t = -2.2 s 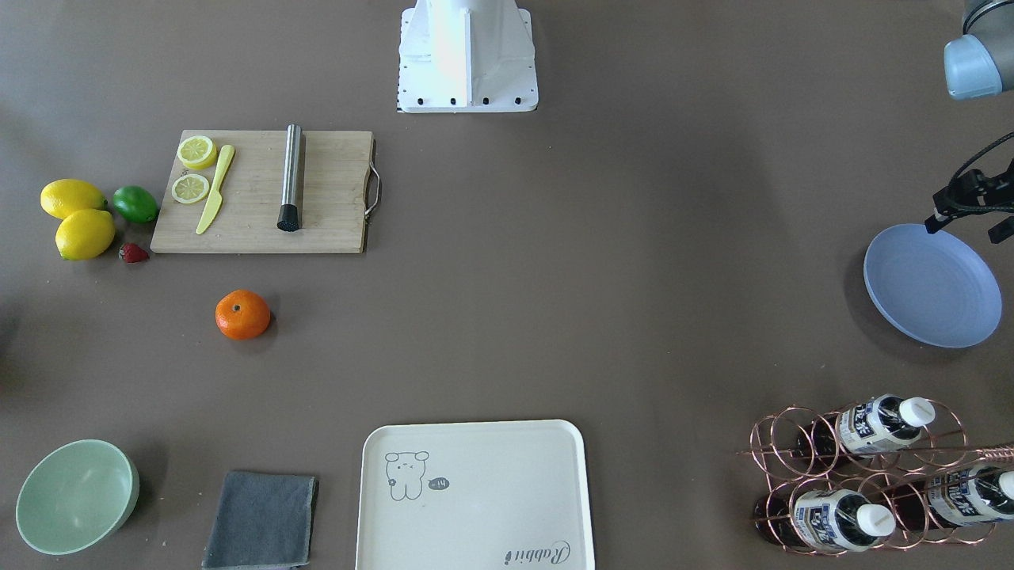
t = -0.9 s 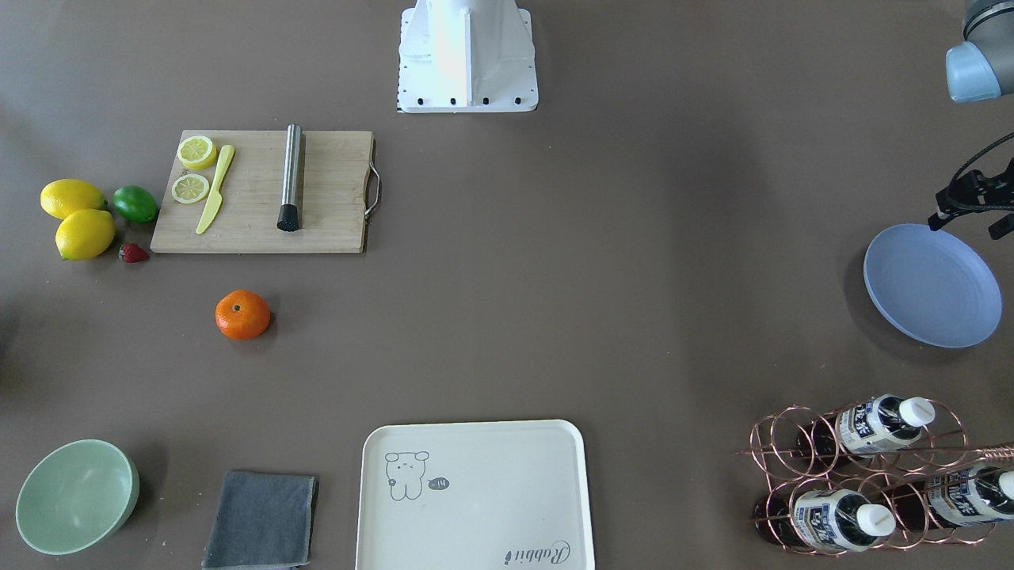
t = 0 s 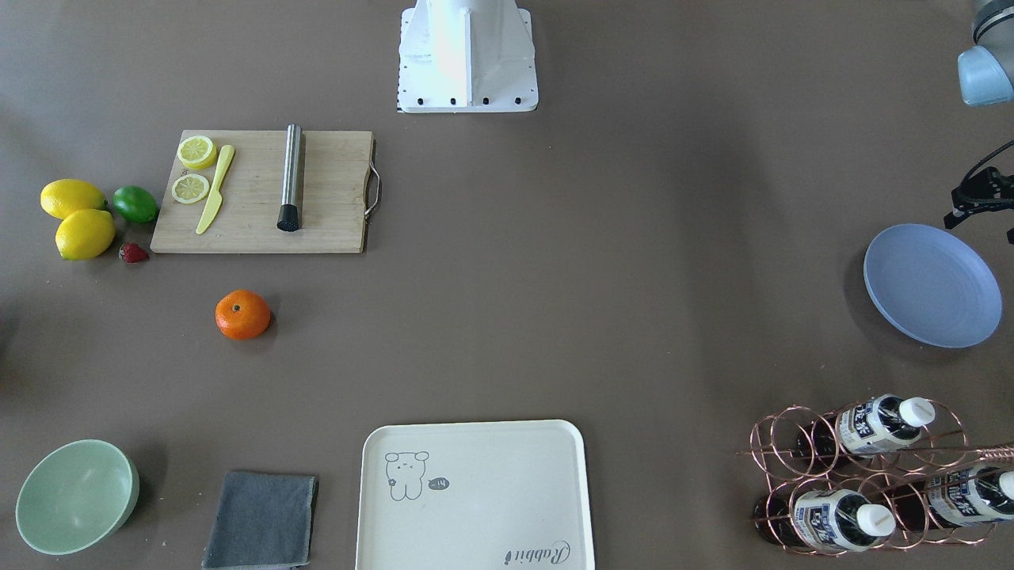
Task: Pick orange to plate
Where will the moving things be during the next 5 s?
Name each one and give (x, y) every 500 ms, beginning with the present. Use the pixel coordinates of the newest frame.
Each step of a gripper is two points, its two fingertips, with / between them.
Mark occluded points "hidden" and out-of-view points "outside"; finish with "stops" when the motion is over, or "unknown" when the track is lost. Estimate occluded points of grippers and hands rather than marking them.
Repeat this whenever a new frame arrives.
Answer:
blue plate: (932, 285) (932, 285) (932, 285) (931, 285) (931, 285) (930, 285) (884, 287) (832, 288) (761, 288) (603, 276) (538, 263)
robot's left gripper: outside/(957, 226) outside/(971, 238) outside/(983, 271) outside/(986, 281) outside/(991, 286) (1009, 291)/(999, 290) (1000, 298)/(998, 297) (941, 296)/(939, 295) (779, 262)/(777, 262) (636, 254)/(634, 254) (576, 237)/(574, 237)
robot's right gripper: outside outside outside outside outside outside outside (31, 277)/outside (157, 290)/(92, 307) (223, 303)/(161, 319) (260, 304)/(200, 317)

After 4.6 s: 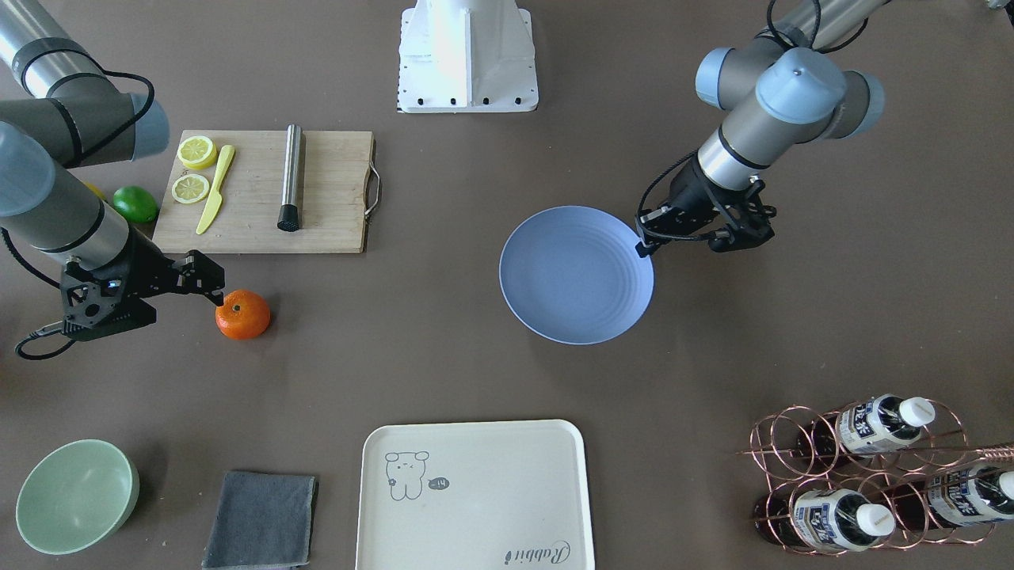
blue plate: (577, 274) (530, 260) (500, 252) stops
orange: (242, 315) (242, 315) (242, 315) (269, 308) (357, 284) (444, 260) (480, 254) (483, 261) stops
robot's left gripper: (621, 251)/(619, 251) (573, 236)/(571, 236) (565, 232)/(562, 232) (571, 229)/(553, 231) (635, 233)/(590, 236) (774, 257)/(725, 257) (804, 269)/(753, 266) (807, 269)/(756, 266) (898, 277)/(841, 273) outside outside
robot's right gripper: (229, 305)/(168, 320) (263, 305)/(203, 318) (268, 313)/(210, 325) (278, 313)/(229, 321) (379, 291)/(333, 297) (485, 251)/(441, 254) (511, 257)/(463, 258) (511, 258)/(456, 259) (355, 288)/(293, 295) (26, 288)/outside outside

